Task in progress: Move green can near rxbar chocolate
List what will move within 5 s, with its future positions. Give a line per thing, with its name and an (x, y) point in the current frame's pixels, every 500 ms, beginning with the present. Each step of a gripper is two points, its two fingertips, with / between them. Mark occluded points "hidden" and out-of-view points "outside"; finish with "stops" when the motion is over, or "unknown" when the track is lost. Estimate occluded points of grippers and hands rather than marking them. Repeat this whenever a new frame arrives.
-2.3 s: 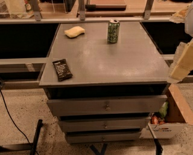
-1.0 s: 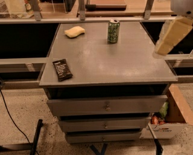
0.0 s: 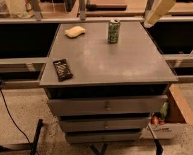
robot gripper: (147, 25)/(155, 0) (140, 24)/(150, 0) (135, 24)/(145, 0) (131, 24)/(141, 0) (125, 24)/(137, 0) (117, 24)/(132, 1) (113, 29)/(128, 7) (114, 34)/(127, 15) (112, 37)/(126, 19) (112, 36)/(124, 20) (109, 36)/(121, 20)

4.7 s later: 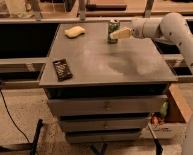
green can: (113, 31) (113, 31) (113, 31) (113, 31) (112, 31) (111, 29) (108, 21) (95, 19) (84, 22) (75, 27) (72, 38)
robot gripper: (111, 36)/(124, 20) (109, 36)/(120, 20) (106, 35)/(115, 21) (105, 33)/(111, 23) (106, 31)/(109, 25) (105, 29)/(108, 23) (102, 22)/(104, 16) (89, 20)/(92, 12) (77, 24)/(80, 15) (68, 30)/(72, 20) (66, 41)/(69, 31)

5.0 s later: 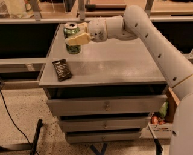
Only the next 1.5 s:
green can: (72, 38) (71, 45) (71, 50) (72, 54)
robot gripper: (66, 41)/(69, 31) (65, 48)/(68, 37) (65, 54)/(68, 42) (70, 66)/(72, 40)

